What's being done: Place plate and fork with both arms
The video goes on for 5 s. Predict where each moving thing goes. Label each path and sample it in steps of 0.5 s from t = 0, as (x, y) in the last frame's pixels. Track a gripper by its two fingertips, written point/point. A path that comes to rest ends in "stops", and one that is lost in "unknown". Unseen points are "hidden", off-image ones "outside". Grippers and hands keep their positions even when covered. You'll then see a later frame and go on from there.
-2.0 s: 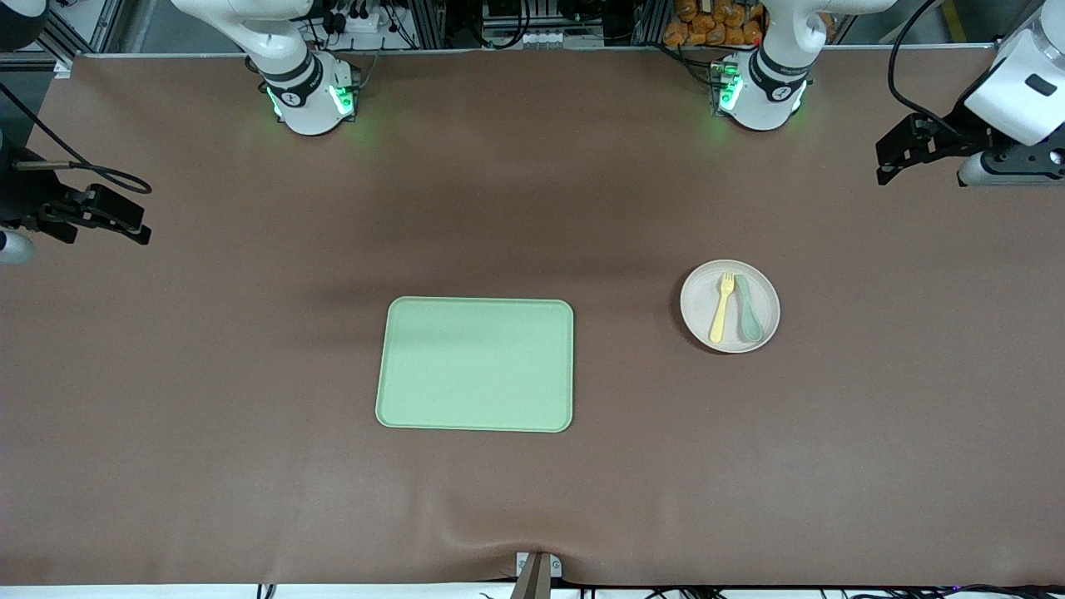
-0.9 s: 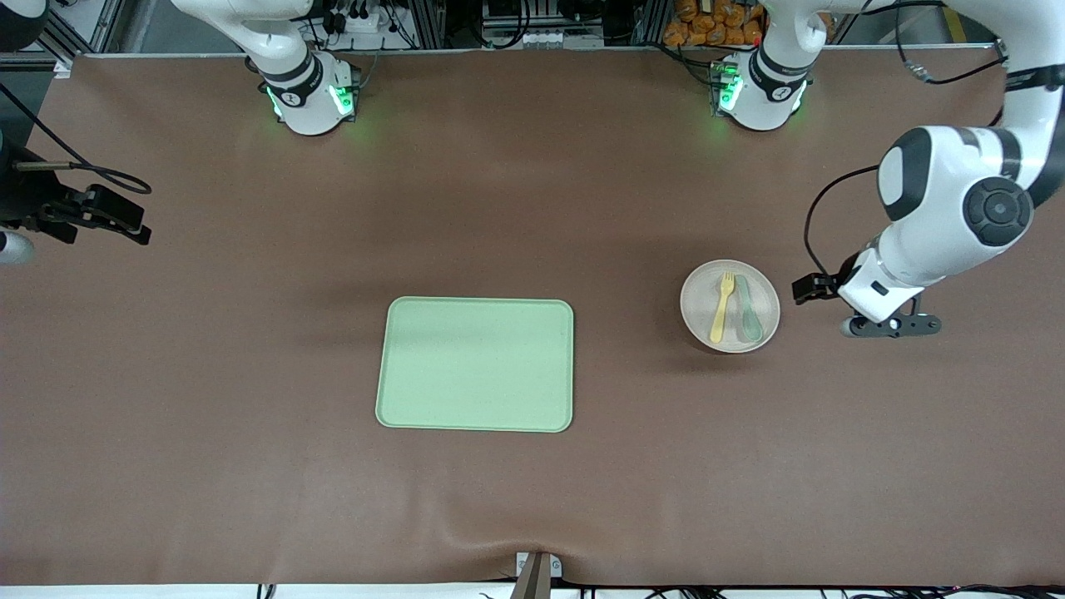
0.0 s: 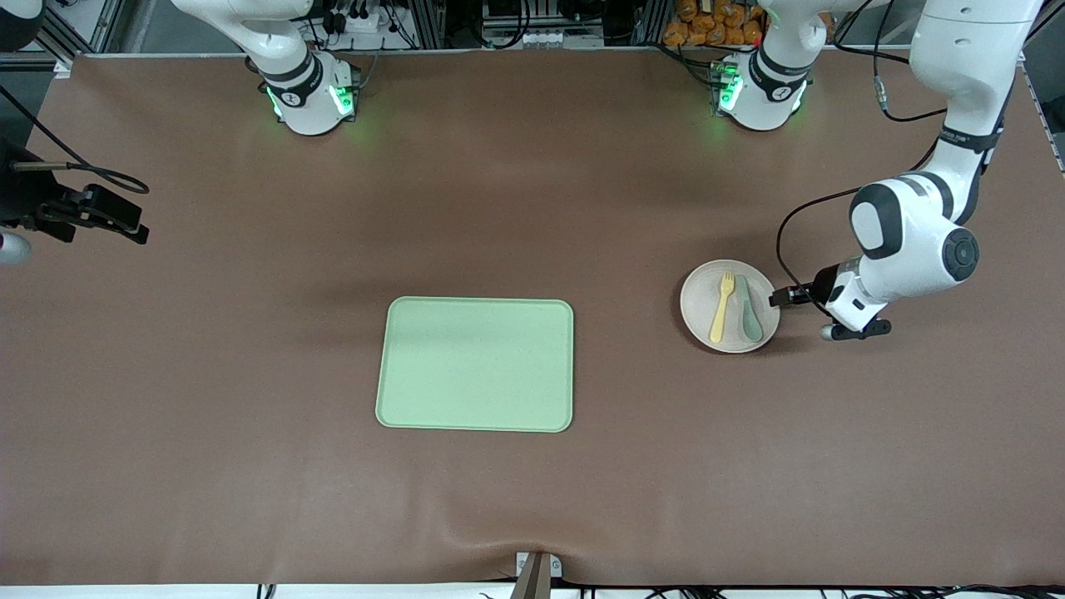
round beige plate: (730, 306) (730, 309) (730, 311) (713, 327) (634, 351) (541, 366) (503, 369) stops
yellow fork: (722, 308) (722, 310) (722, 313) (707, 329) (628, 353) (536, 368) (498, 371) stops
grey-green spoon: (747, 310) (749, 312) (750, 314) (735, 329) (658, 353) (565, 366) (525, 368) stops
robot's left gripper: (771, 302)/(797, 299) (769, 304)/(785, 302) (771, 306)/(772, 306) (759, 322)/(761, 322) (684, 344)/(686, 344) (580, 357)/(582, 357) (542, 353)/(543, 353) (538, 356)/(541, 355) (521, 361)/(553, 355) (583, 345)/(632, 333) (732, 289)/(789, 272)
robot's right gripper: (76, 236)/(144, 238) (76, 236)/(144, 237) (76, 235)/(143, 237) (74, 235)/(141, 237) (73, 234)/(140, 237) (73, 234)/(140, 237) (75, 235)/(142, 237) (107, 246)/(172, 246) (151, 279)/(215, 275) (250, 340)/(308, 337) (371, 379)/(421, 373)

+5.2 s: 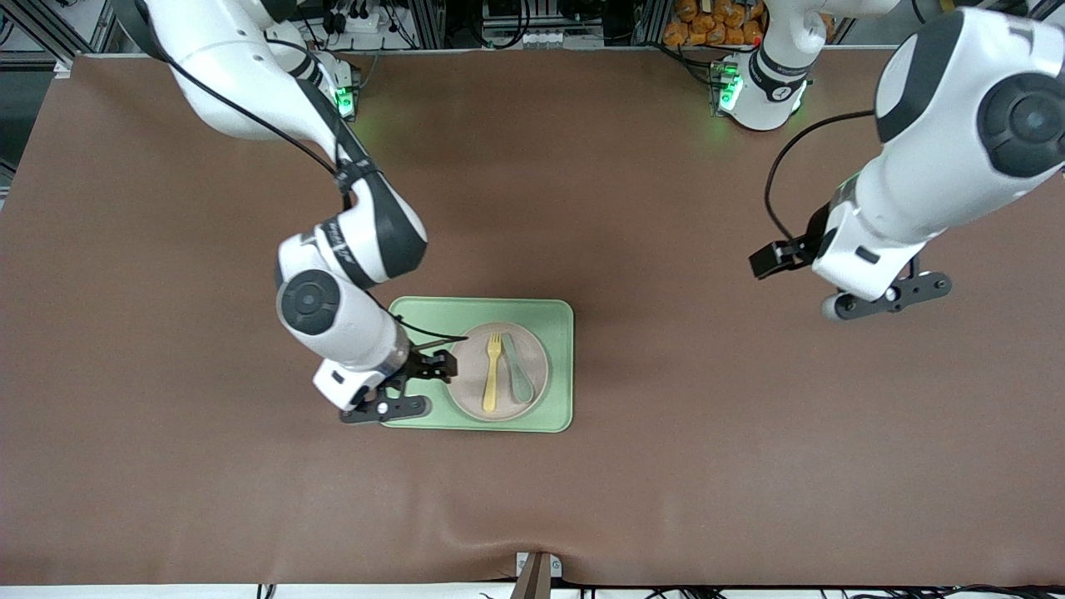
yellow fork: (491, 373) (491, 373) (491, 373) (491, 373) (491, 373) (491, 373) (491, 373) (491, 372) (491, 372) (479, 374) (456, 374)
robot's left gripper: (759, 273)/(819, 258) (818, 243)/(883, 235) (837, 229)/(903, 223) (843, 229)/(909, 222) (843, 230)/(909, 222) (841, 230)/(907, 223) (837, 229)/(903, 222) (834, 230)/(900, 223) (831, 231)/(896, 225) stops
robot's right gripper: (399, 385)/(445, 378) (455, 387)/(487, 380) (459, 380)/(486, 376) (467, 375)/(490, 371) (472, 371)/(494, 369) (474, 368)/(496, 367) (479, 364)/(500, 364) (482, 361)/(498, 361) (486, 361)/(493, 361) (472, 367)/(479, 367) (440, 374)/(447, 375)

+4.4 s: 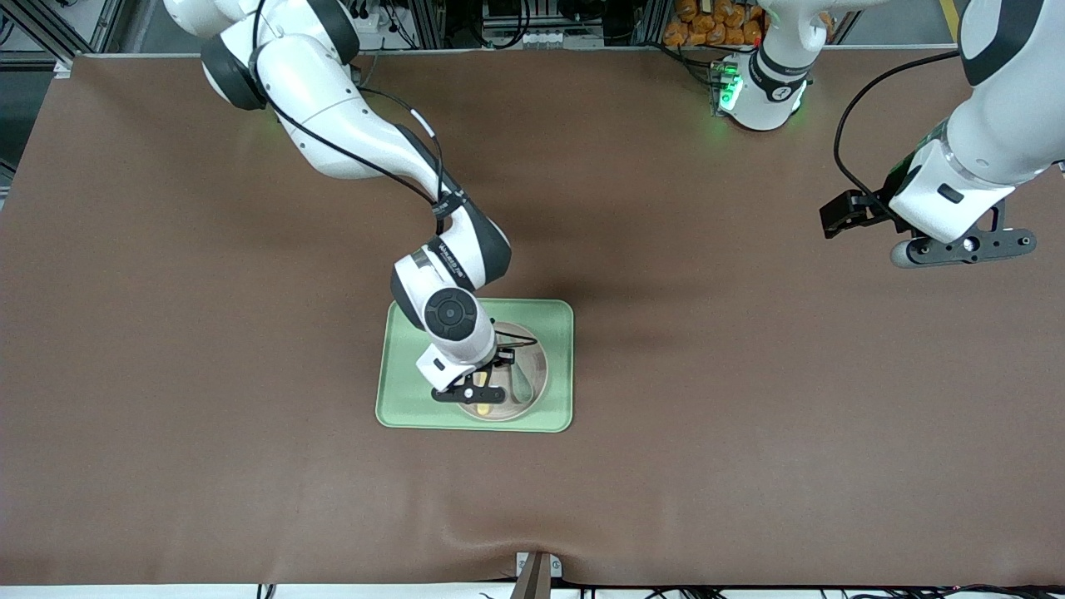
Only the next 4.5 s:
yellow fork: (484, 374) (461, 374) (438, 374) (416, 374) stops
robot's left gripper: (828, 232)/(893, 226) (827, 233)/(892, 227) (826, 232)/(890, 227) (834, 226)/(900, 220) (869, 202)/(942, 202) (885, 204)/(959, 206) (883, 213)/(957, 216) (868, 208)/(941, 211) (890, 202)/(963, 204) (895, 191)/(969, 194)
robot's right gripper: (480, 365)/(487, 365) (447, 372)/(455, 373) (416, 376)/(423, 377) (412, 367)/(419, 368) (388, 365)/(417, 369) (280, 364)/(331, 379) (154, 323)/(212, 336) (93, 264)/(155, 276) (98, 250)/(158, 262) (86, 248)/(146, 261)

